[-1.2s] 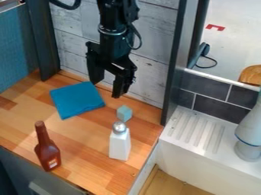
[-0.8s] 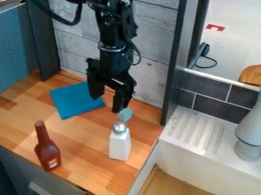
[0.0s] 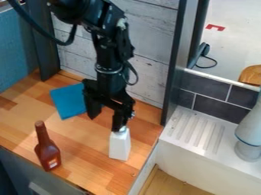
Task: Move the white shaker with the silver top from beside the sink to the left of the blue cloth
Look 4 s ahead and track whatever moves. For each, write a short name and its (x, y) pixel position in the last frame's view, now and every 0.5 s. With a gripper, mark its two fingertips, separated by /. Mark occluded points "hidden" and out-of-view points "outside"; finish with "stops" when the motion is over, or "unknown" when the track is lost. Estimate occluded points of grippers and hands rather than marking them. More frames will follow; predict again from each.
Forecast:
white shaker with silver top: (120, 142) (120, 142) (120, 142) (119, 141) (124, 138) (87, 120) (50, 103) (34, 97) (33, 101)
black robot gripper: (92, 119)/(115, 131) (96, 124)/(118, 138) (99, 129)/(122, 144) (104, 132)/(122, 145) (110, 131)/(126, 142) (71, 117)/(87, 122) (32, 102)/(48, 102) (16, 98)/(32, 97) (16, 101)/(32, 102)

